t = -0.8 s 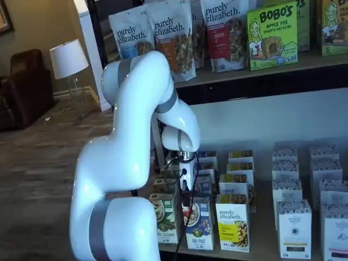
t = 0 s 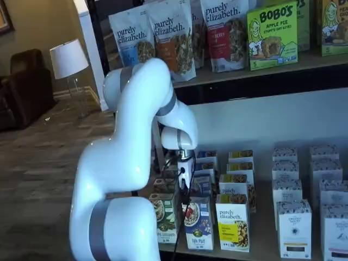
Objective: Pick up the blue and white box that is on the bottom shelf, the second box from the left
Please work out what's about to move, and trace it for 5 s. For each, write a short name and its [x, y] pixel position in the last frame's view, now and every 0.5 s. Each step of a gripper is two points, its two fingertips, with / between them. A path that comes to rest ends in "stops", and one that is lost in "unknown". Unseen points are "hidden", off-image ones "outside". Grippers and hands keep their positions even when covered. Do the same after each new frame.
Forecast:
blue and white cereal box: [199, 222] [199, 222] [199, 222] [199, 222] [199, 222] [199, 223] [199, 223] [199, 224] [197, 225] [193, 226] [187, 225]
gripper: [187, 202]/[191, 188] [189, 204]/[193, 189] [192, 206]/[196, 192] [192, 212]/[196, 199] [192, 217]/[196, 203] [193, 216]/[196, 205] [194, 216]/[196, 206] [194, 216]/[196, 208] [193, 216]/[195, 208] [190, 217]/[192, 209] [183, 216]/[186, 207]

